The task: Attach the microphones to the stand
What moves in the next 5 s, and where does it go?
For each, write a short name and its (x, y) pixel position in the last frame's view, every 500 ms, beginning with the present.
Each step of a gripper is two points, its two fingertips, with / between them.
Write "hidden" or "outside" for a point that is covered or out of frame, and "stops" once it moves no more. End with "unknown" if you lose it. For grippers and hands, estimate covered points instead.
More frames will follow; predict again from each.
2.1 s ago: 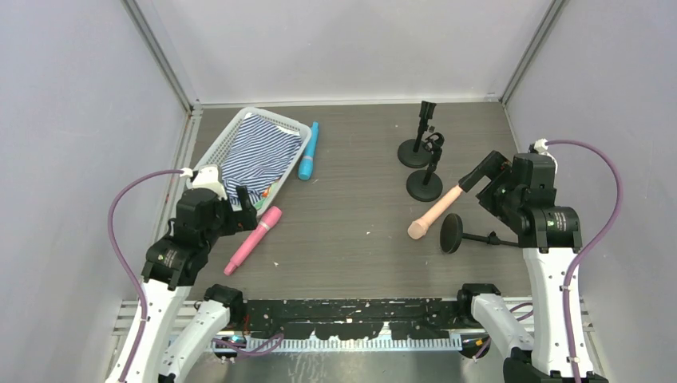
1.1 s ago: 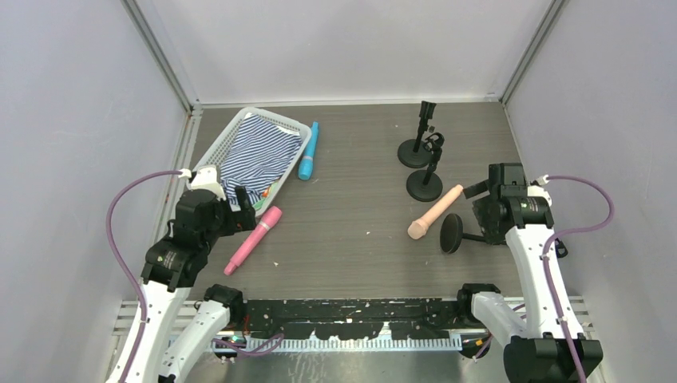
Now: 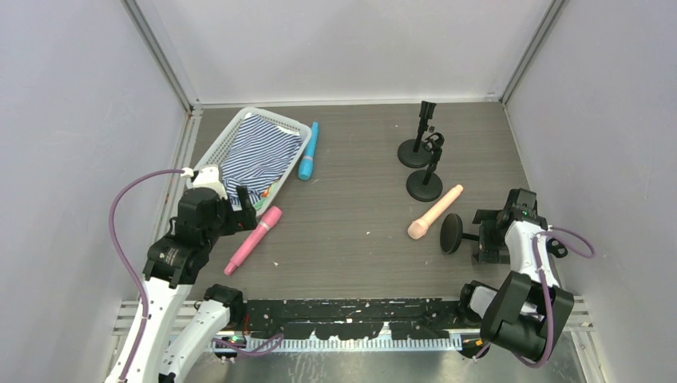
black microphone stand: (502, 237) (502, 237) (504, 228) (516, 219) (531, 173) (446, 154) (361, 136) (319, 131) (301, 138) (295, 136) (301, 142)
robot's left gripper: (219, 215)/(254, 210) (219, 215)/(254, 210) (219, 215)/(254, 210) (219, 215)/(254, 210) (219, 215)/(254, 211) (237, 203)/(269, 201) (257, 172)/(281, 174) (270, 155)/(288, 159) (275, 147)/(293, 155) (300, 153)/(316, 161) (304, 153)/(313, 156)
robot's right gripper: (475, 225)/(475, 255) (471, 218)/(471, 243) (480, 228)/(481, 233) (495, 221)/(496, 226) (514, 175)/(516, 179) (449, 144)/(453, 147) (346, 165)/(350, 163) (313, 165)/(317, 162) (300, 167)/(304, 163) (290, 169)/(294, 165) (292, 171)/(299, 164)

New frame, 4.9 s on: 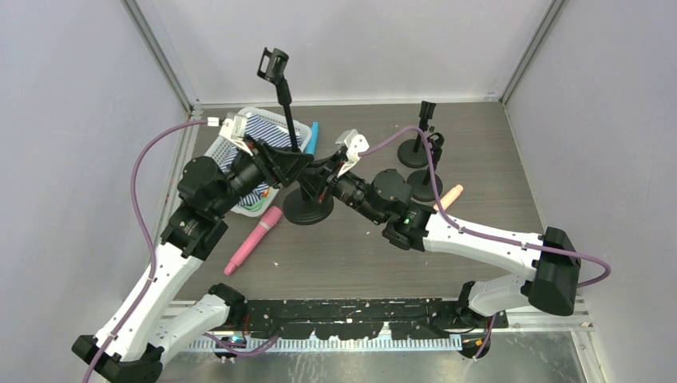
black microphone stand: (295, 138) (316, 154) (356, 174) (362, 177) (357, 183) stops
peach microphone: (435, 213) (435, 213) (435, 213) (435, 213) (435, 213) (435, 213) (435, 213) (435, 213) (451, 214) (495, 186) (463, 138)
robot's left gripper: (302, 152)/(312, 155) (319, 163)/(329, 167) (355, 174)/(365, 181) (363, 173)/(373, 180) (353, 181)/(365, 188) (335, 188)/(356, 200) (303, 199)/(327, 207) (284, 219)/(311, 222) (274, 229)/(302, 230) (263, 219)/(294, 220) (265, 199)/(299, 202)
robot's right gripper: (292, 168)/(296, 164) (320, 188)/(346, 167) (384, 190)/(414, 176) (419, 190)/(450, 191) (429, 201)/(458, 212) (430, 205)/(456, 223) (422, 206)/(443, 226) (420, 217)/(438, 233) (434, 220)/(442, 230) (480, 193)/(489, 204) (444, 152)/(457, 154)

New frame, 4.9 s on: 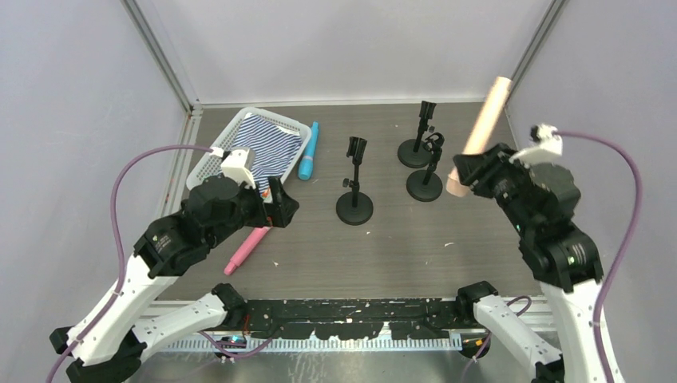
peach microphone: (479, 137) (357, 148) (329, 177) (334, 188) (329, 186) (325, 191) (319, 185) (298, 171) (305, 160) (305, 160) (298, 163)
robot's left gripper: (265, 200)/(298, 203) (250, 178)/(282, 187) (237, 143)/(271, 159) (289, 151)/(317, 170) (309, 172)/(330, 191) (321, 191)/(327, 199) (315, 186)/(323, 193) (291, 171)/(300, 179) (299, 163)/(307, 170) (299, 163)/(307, 170) (294, 166)/(302, 173)
robot's right gripper: (457, 157)/(470, 161) (364, 178)/(376, 166) (352, 186)/(358, 170) (356, 190)/(358, 176) (350, 183)/(353, 169) (345, 186)/(346, 172) (354, 188)/(363, 156) (354, 182)/(383, 149) (319, 152)/(340, 149) (309, 129)/(326, 135) (293, 132)/(308, 138)

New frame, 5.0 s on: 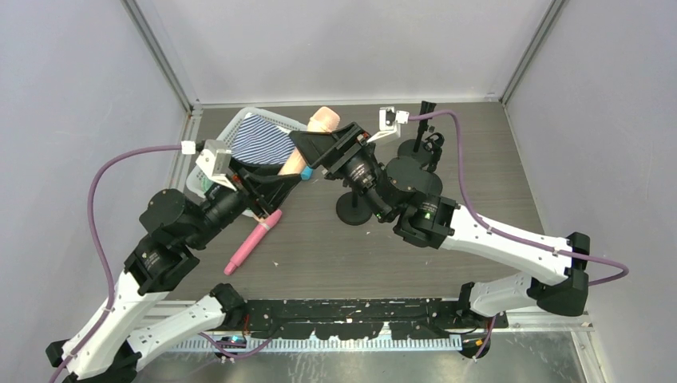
peach microphone: (297, 163) (296, 161) (334, 157) (429, 149) (478, 160) (488, 172) (489, 176) (493, 178) (492, 179) (490, 182) (475, 178)
robot's left gripper: (293, 166)/(301, 173) (291, 164)/(300, 170) (284, 156)/(310, 174) (292, 153)/(320, 151) (319, 152)/(351, 134) (332, 160)/(357, 133) (349, 161)/(372, 134) (351, 156)/(367, 137) (352, 150)/(366, 134) (349, 146)/(367, 139) (350, 138)/(364, 138)
robot's right gripper: (293, 133)/(307, 138) (288, 134)/(296, 138) (302, 128)/(310, 130) (418, 116)/(427, 117) (470, 143)/(483, 145) (479, 152)/(492, 153) (480, 156)/(493, 158) (484, 158)/(497, 160) (483, 159)/(497, 161) (480, 163)/(494, 164) (458, 159)/(474, 157)

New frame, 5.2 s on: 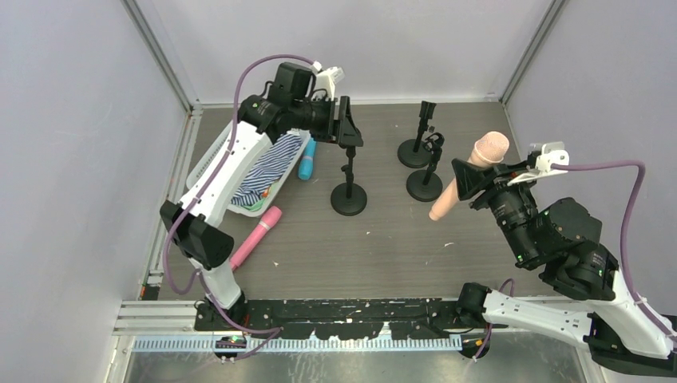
black microphone stand: (349, 170) (349, 170) (349, 170) (349, 170) (349, 170) (350, 172) (352, 178) (356, 188) (359, 191) stops
peach microphone: (469, 176) (444, 165) (418, 152) (424, 138) (440, 128) (437, 131) (431, 132) (422, 136) (413, 135) (406, 137) (404, 141)
robot's left gripper: (346, 141)/(361, 142) (337, 135)/(362, 140) (315, 138)/(341, 145) (325, 148)/(354, 155) (340, 145)/(366, 150) (348, 140)/(353, 141) (357, 151)/(363, 154) (360, 160)/(366, 164) (365, 164)/(370, 168) stops
robot's right gripper: (454, 158)/(469, 156) (431, 147)/(447, 146) (404, 139)/(418, 139) (417, 118)/(431, 121) (439, 111)/(453, 115) (433, 113)/(446, 116) (430, 116)/(442, 115) (414, 124)/(427, 117) (398, 122)/(410, 114) (395, 127)/(408, 119) (393, 135)/(406, 127)

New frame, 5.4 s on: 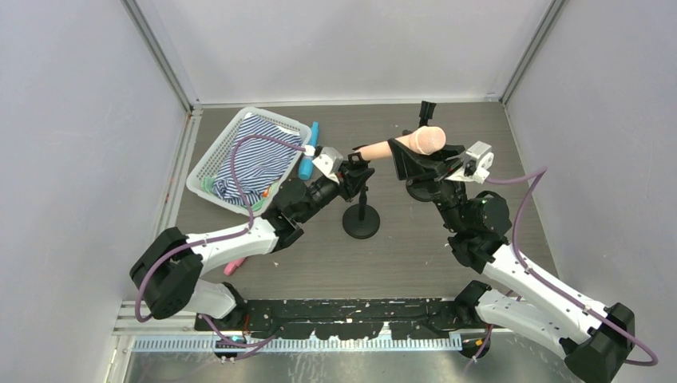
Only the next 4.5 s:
peach microphone: (402, 145) (396, 141) (391, 136) (389, 136) (394, 141) (396, 142) (397, 142) stops
robot's right gripper: (390, 138)/(402, 130) (384, 136)/(396, 129) (376, 131)/(389, 125) (372, 129)/(384, 123) (382, 139)/(393, 132) (376, 149)/(395, 138) (382, 132)/(402, 123) (379, 123)/(397, 116) (382, 122)/(394, 117) (374, 132)/(386, 124)

